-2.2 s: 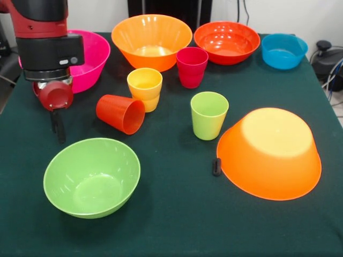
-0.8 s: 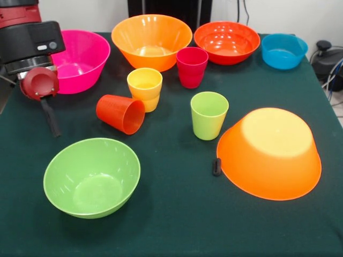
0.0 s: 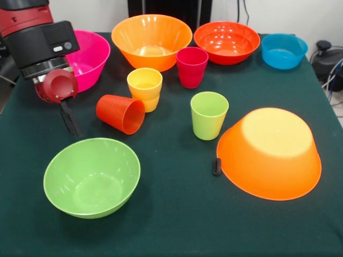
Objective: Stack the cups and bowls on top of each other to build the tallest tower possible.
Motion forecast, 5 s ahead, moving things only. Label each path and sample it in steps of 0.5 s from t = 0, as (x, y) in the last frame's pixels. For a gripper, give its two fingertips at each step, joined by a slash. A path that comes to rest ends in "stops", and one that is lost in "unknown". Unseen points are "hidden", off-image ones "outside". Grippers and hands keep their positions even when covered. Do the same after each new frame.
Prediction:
green bowl: (92, 178) (94, 183) (95, 186) (95, 186) (95, 185) (92, 175) (81, 164) (73, 160) (71, 157) (69, 150) (68, 152)
gripper: (78, 137)/(73, 135) (90, 147)/(82, 145) (94, 155)/(84, 152) (78, 160)/(72, 157) (72, 159)/(72, 159) (72, 153)/(72, 153) (63, 145)/(63, 145) (56, 138)/(56, 138) (56, 136)/(56, 136) (53, 131)/(53, 131) (45, 126)/(45, 126)

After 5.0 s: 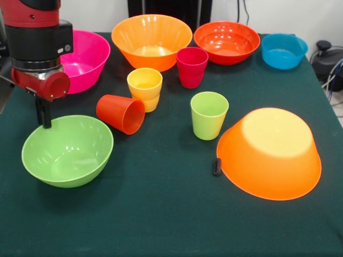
green bowl: (68, 152) (70, 154) (74, 158) (80, 164) (80, 163) (80, 164) (80, 164) (80, 164) (72, 165) (67, 166) (66, 167)
gripper: (46, 126)/(46, 126) (47, 131)/(47, 131) (50, 134)/(50, 134) (55, 138)/(55, 138) (55, 152)/(55, 152) (53, 157)/(53, 157) (53, 159)/(53, 159) (62, 162)/(48, 156) (69, 163)/(55, 157) (58, 161)/(58, 161) (59, 161)/(59, 161)

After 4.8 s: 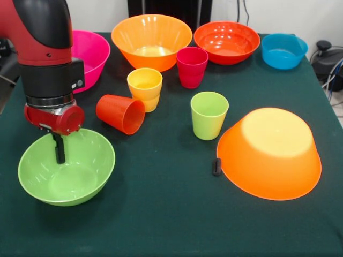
gripper: (59, 161)/(59, 161) (59, 161)/(59, 161) (56, 155)/(56, 155) (48, 136)/(48, 136) (47, 124)/(47, 124) (54, 122)/(54, 122) (55, 121)/(55, 121) (67, 124)/(67, 124) (74, 125)/(74, 125) (72, 125)/(72, 125) (58, 123)/(58, 123)

